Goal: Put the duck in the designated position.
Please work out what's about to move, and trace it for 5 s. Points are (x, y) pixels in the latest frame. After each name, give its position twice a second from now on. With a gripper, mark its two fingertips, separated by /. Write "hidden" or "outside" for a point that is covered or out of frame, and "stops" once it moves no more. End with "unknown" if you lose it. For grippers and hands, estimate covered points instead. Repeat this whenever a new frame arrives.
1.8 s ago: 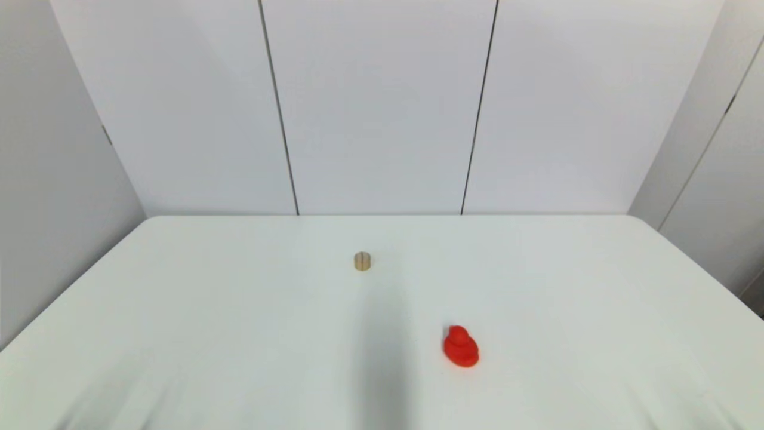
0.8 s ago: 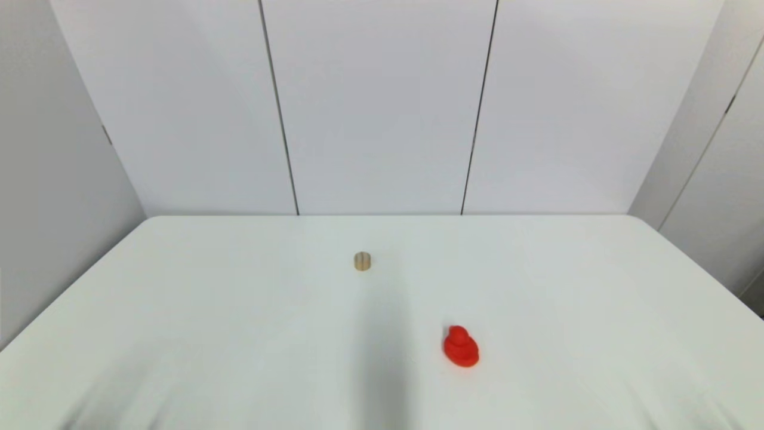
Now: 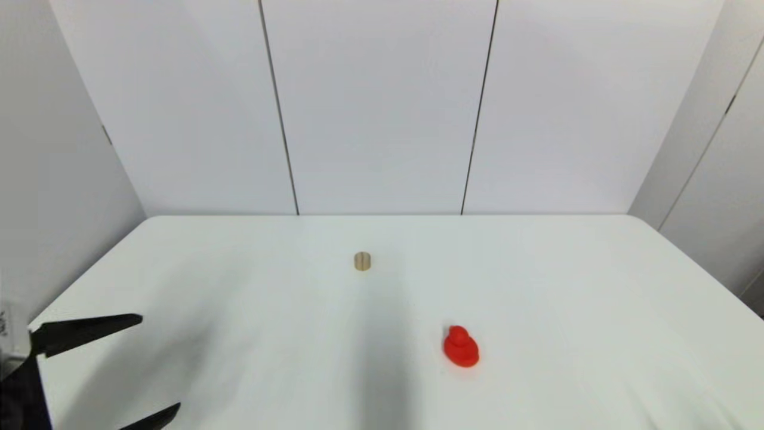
red rubber duck: (461, 346) (461, 346) (461, 346) (461, 346) (461, 346) (461, 346) (461, 346) (461, 346) (461, 346) (452, 346) (443, 345)
robot's left gripper: (149, 315)/(184, 398) (284, 280)/(292, 362) (354, 283)/(362, 356) (390, 282)/(404, 348) (414, 283)/(436, 346) (451, 286)/(479, 351) (459, 301)/(488, 366) (458, 305)/(487, 369) (461, 310)/(486, 365) (471, 331)/(474, 338) (470, 336)/(471, 338)

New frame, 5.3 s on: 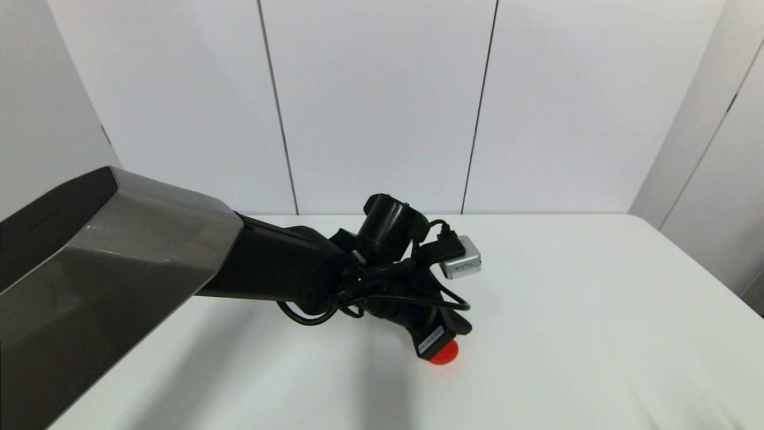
red rubber duck: (443, 345) (440, 345) (438, 345) (438, 345) (438, 345) (438, 345) (438, 345) (440, 340) (448, 327) (441, 296) (428, 259)
robot's left gripper: (474, 326)/(475, 328) (475, 300)/(490, 327) (460, 295)/(486, 342) (430, 301)/(458, 357) (424, 301)/(451, 358) (424, 305)/(452, 364) (431, 320)/(445, 351) (437, 335)/(440, 341) (446, 323)/(449, 329) (445, 285)/(448, 290) (427, 251)/(429, 255)

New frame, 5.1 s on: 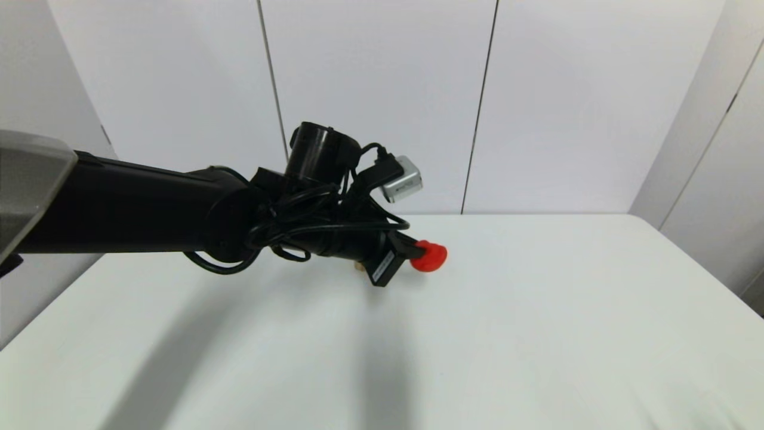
red rubber duck: (426, 254) (388, 228) (351, 222) (355, 228) (363, 236) stops
robot's left gripper: (424, 245)/(427, 249) (375, 213)/(378, 216) (341, 212)/(343, 215) (359, 217)/(361, 219) (362, 230)/(363, 232) (357, 228)/(363, 239) (350, 211)/(364, 234) (331, 183)/(350, 211) (276, 184)/(304, 217) (169, 228)/(220, 267) (55, 314)/(131, 354)

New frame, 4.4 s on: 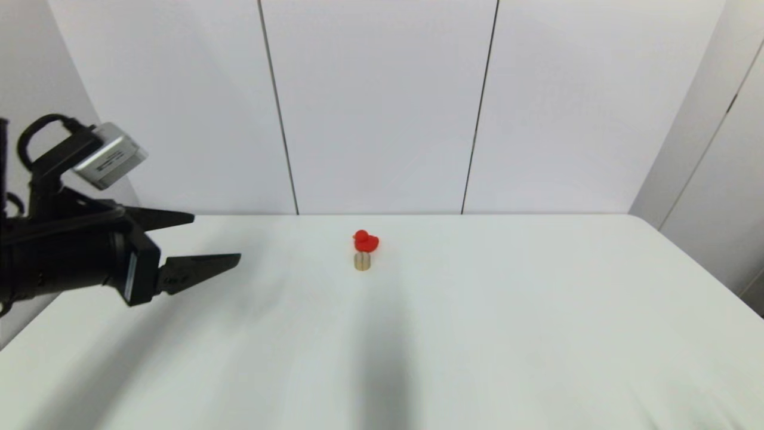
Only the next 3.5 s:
robot's left gripper: (193, 214)/(238, 252) (75, 291)/(148, 329) (20, 397)/outside (19, 414)/outside outside outside stops

